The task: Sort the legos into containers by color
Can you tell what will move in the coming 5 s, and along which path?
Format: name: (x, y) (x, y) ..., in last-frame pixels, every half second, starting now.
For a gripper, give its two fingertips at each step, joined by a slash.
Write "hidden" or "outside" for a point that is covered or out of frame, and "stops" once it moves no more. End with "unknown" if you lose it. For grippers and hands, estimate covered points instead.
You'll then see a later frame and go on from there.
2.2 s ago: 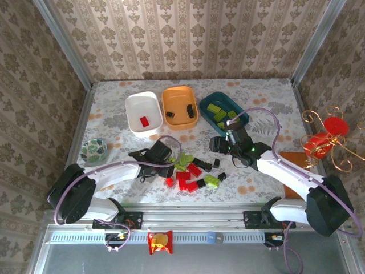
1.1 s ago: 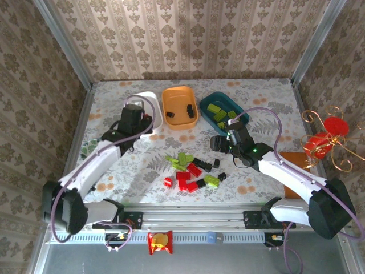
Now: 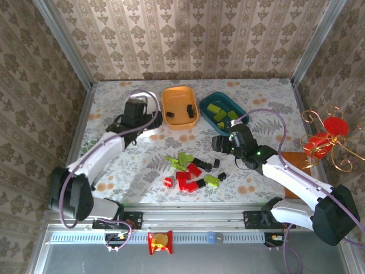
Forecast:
small red lego: (168, 183) (168, 183) hidden hidden hidden hidden hidden (156, 122) stops
robot's left gripper: (141, 118)/(158, 116) (157, 165)/(173, 169) (162, 177)/(174, 181) (165, 178)/(171, 180) (154, 132)/(160, 131) (143, 110)/(149, 109) (140, 110)/(153, 107) (148, 114)/(165, 112) (140, 149)/(157, 147) (135, 153)/(153, 150) (135, 153)/(153, 151)
robot's right gripper: (215, 140)/(229, 141) (215, 143)/(228, 143) (214, 143)/(228, 144) (215, 142)/(229, 143) (215, 143)/(229, 143) (215, 143)/(229, 144) (214, 144)/(229, 145) (208, 148)/(220, 148) (173, 154)/(181, 149) (167, 160)/(172, 156) (164, 162)/(171, 155)

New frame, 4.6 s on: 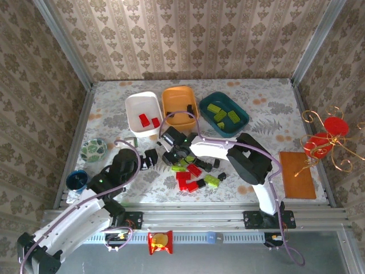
robot's left gripper: (135, 153)/(153, 150) (135, 153)/(153, 151) (135, 153)/(154, 150) (139, 153)/(158, 151) (144, 156)/(162, 154) (162, 155)/(177, 158) (174, 159)/(186, 166) (175, 162)/(185, 167) (169, 165)/(177, 169) (167, 167)/(171, 169) (181, 145)/(183, 146)
robot's right gripper: (167, 160)/(171, 157) (165, 161)/(171, 155) (168, 154)/(170, 152) (206, 113)/(208, 113) (222, 103)/(234, 104) (216, 117)/(230, 117) (219, 129)/(233, 130) (219, 129)/(233, 130) (219, 129)/(233, 130) (219, 129)/(233, 130) (224, 131)/(237, 133)

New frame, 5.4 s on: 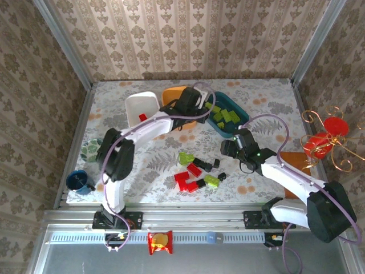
long green lego: (209, 106) hidden (217, 110) (217, 110) (217, 110) hidden hidden hidden (217, 110) stops
small black lego: (217, 163) (217, 163) (217, 163) (217, 163) (217, 163) hidden (178, 118) stops
robot's left gripper: (205, 111)/(207, 112) (216, 99)/(224, 102) (198, 103)/(215, 108) (170, 137)/(188, 141) (163, 148)/(180, 151) (155, 150)/(173, 154) (153, 153)/(170, 157) (154, 154)/(172, 157) stops
robot's right gripper: (225, 145)/(238, 148) (223, 150)/(237, 152) (216, 156)/(228, 158) (214, 161)/(222, 162) (209, 145)/(214, 145) (178, 112)/(183, 112) (173, 109)/(185, 108) (199, 135)/(212, 136) (219, 168)/(232, 169) (218, 175)/(230, 175) (219, 171)/(226, 170)

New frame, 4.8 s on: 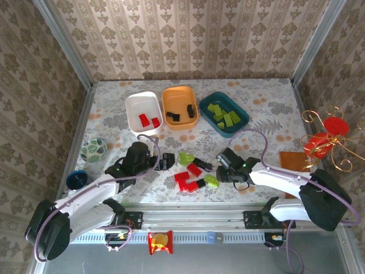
long green lego: (182, 159) (182, 159) (182, 159) (182, 159) hidden (182, 159) (184, 159) (172, 160) hidden hidden (198, 111)
robot's left gripper: (156, 153)/(173, 156) (155, 153)/(172, 155) (154, 154)/(171, 155) (156, 156)/(172, 157) (177, 153)/(189, 157) (178, 152)/(186, 155) (175, 157)/(181, 159) (163, 159)/(168, 160) (161, 160)/(176, 163) (162, 160)/(167, 160) (186, 129)/(191, 130)
robot's right gripper: (220, 175)/(227, 175) (205, 143)/(211, 143) (181, 111)/(187, 111) (179, 111)/(191, 110) (200, 134)/(212, 133) (218, 140)/(230, 139) (220, 138)/(232, 138) (221, 138)/(233, 138) (221, 137)/(234, 138) (223, 136)/(236, 137) (224, 143)/(237, 144)

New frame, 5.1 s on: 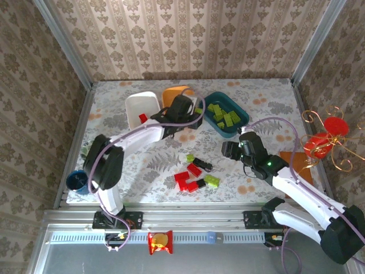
long green lego: (198, 111) hidden (225, 123) (225, 123) (225, 123) hidden hidden hidden hidden hidden hidden
small black lego: (208, 167) (208, 167) (208, 167) hidden hidden hidden hidden hidden (182, 112) stops
robot's left gripper: (195, 118)/(200, 119) (216, 104)/(225, 106) (201, 103)/(216, 107) (174, 132)/(191, 137) (166, 141)/(183, 145) (162, 143)/(180, 147) (152, 146)/(171, 149) (151, 151)/(170, 154) (152, 153)/(171, 156) (167, 157)/(181, 162) (174, 172)/(188, 180)
robot's right gripper: (225, 145)/(237, 146) (228, 149)/(241, 150) (219, 156)/(232, 156) (207, 170)/(219, 167) (208, 162)/(219, 160) (210, 163)/(216, 161) (194, 136)/(200, 134) (179, 106)/(186, 106) (178, 108)/(190, 108) (197, 136)/(210, 135) (207, 141)/(220, 141)

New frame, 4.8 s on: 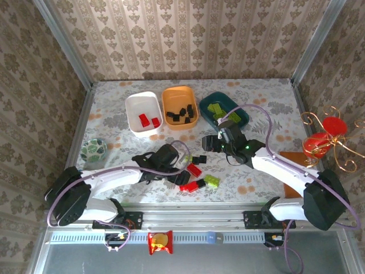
red lego brick: (182, 185) hidden (176, 187) hidden hidden hidden hidden hidden hidden (151, 111) (151, 111)
robot's left gripper: (172, 169)/(187, 177) (174, 175)/(188, 185) (164, 171)/(177, 178) (165, 175)/(181, 186) (171, 185)/(182, 193) (171, 173)/(179, 177) (154, 120)/(162, 120) (144, 113)/(156, 112) (155, 120)/(174, 121) (151, 152)/(170, 154) (149, 153)/(168, 155)
robot's right gripper: (205, 141)/(218, 140) (207, 141)/(220, 141) (208, 140)/(221, 140) (208, 140)/(221, 139) (209, 141)/(223, 140) (211, 140)/(224, 140) (212, 144)/(225, 144) (212, 148)/(224, 148) (202, 159)/(215, 158) (197, 156)/(208, 155) (199, 155)/(205, 155)

